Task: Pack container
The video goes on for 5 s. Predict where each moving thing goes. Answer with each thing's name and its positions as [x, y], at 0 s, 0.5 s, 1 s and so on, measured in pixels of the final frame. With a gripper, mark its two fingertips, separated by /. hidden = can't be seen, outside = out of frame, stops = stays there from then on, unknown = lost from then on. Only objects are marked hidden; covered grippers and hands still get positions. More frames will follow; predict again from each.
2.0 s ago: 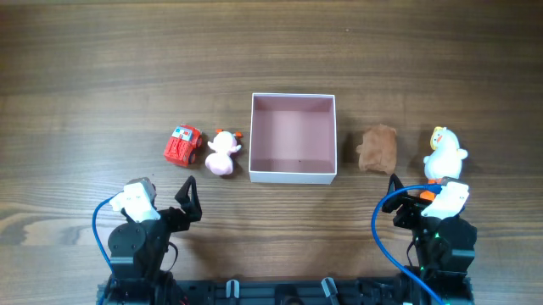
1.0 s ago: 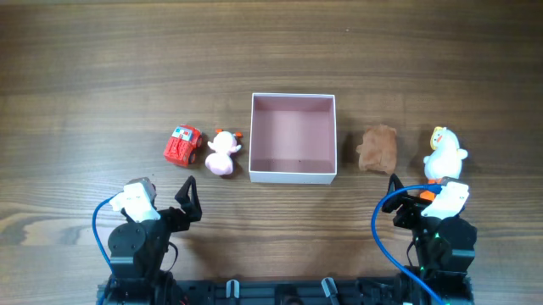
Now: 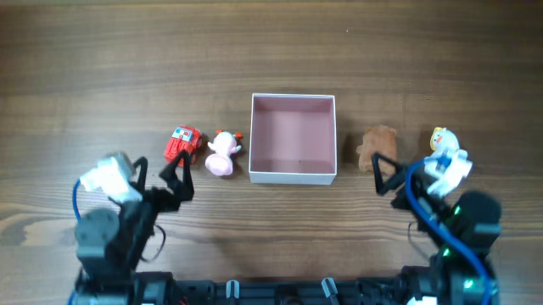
brown plush animal: [378, 149] [378, 149] [341, 140] [304, 132] [273, 122] stops
white plush duck: [443, 163] [443, 163] [443, 163] [443, 163] [443, 163] [440, 160] [421, 150] [373, 139] [325, 129] [305, 125] [305, 125]
left gripper: [143, 158]/[184, 151] [166, 94]/[180, 89] [167, 95]/[180, 90] [167, 95]/[180, 90] [167, 96]/[181, 91] [167, 96]/[181, 91] [167, 96]/[181, 91] [168, 97]/[181, 91] [168, 97]/[181, 92] [167, 110]/[186, 108] [165, 131]/[195, 134]
right gripper: [376, 153]/[407, 166] [384, 116]/[404, 121] [343, 121]/[356, 114] [301, 126]/[308, 107] [286, 124]/[287, 95] [424, 124]/[443, 138] [418, 143]/[441, 158] [404, 141]/[424, 154] [391, 138]/[407, 149] [383, 137]/[398, 147] [380, 137]/[395, 146]

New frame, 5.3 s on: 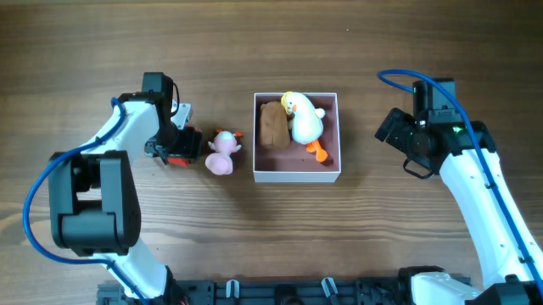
red toy truck: [182, 145] [176, 110] [246, 136] [283, 151] [289, 156] [290, 157] [290, 157] [290, 157] [290, 158] [287, 159] [284, 160]
pink toy with orange antennae: [223, 152] [223, 152] [223, 152] [223, 152] [223, 152] [223, 152] [258, 114] [333, 124] [327, 147] [324, 151] [321, 155]
left gripper: [164, 144]/[199, 149] [161, 108]/[191, 112] [238, 131]/[253, 145] [251, 135]/[268, 150] [209, 122]/[243, 129] [206, 143]/[235, 147] [243, 112]/[260, 124] [317, 119]/[327, 138] [312, 142]/[324, 161] [313, 144]/[327, 161] [314, 146]/[329, 161]

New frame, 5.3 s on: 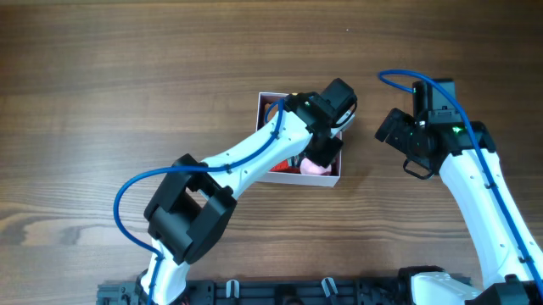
left gripper: [314, 147]/[331, 161] [292, 130]/[311, 137] [297, 125]/[316, 133] [297, 127]/[315, 135] [297, 121]/[315, 128] [295, 123]/[313, 130] [234, 108]/[252, 111] [136, 68]/[153, 65] [130, 65]/[147, 62] stops
right gripper: [378, 136]/[393, 145] [378, 136]/[393, 145] [378, 136]/[393, 145] [378, 136]/[393, 145] [378, 136]/[393, 145] [378, 136]/[393, 145] [378, 136]/[393, 145] [378, 136]/[393, 145] [384, 145]/[410, 152] [399, 165]/[448, 170] [391, 174]/[437, 179]

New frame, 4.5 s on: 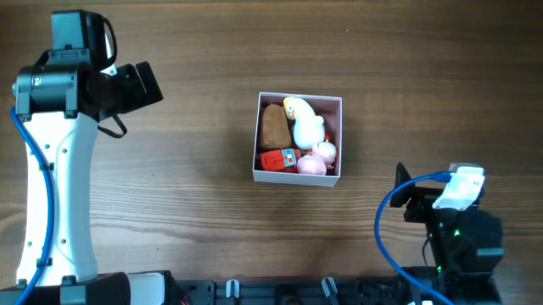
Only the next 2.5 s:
left gripper: [130, 65]/[147, 62] [130, 65]/[147, 62] [130, 65]/[147, 62] [139, 108]/[155, 98] [147, 170]/[182, 162] [154, 176]/[190, 169]
right gripper: [400, 164]/[450, 169] [391, 174]/[437, 179] stops

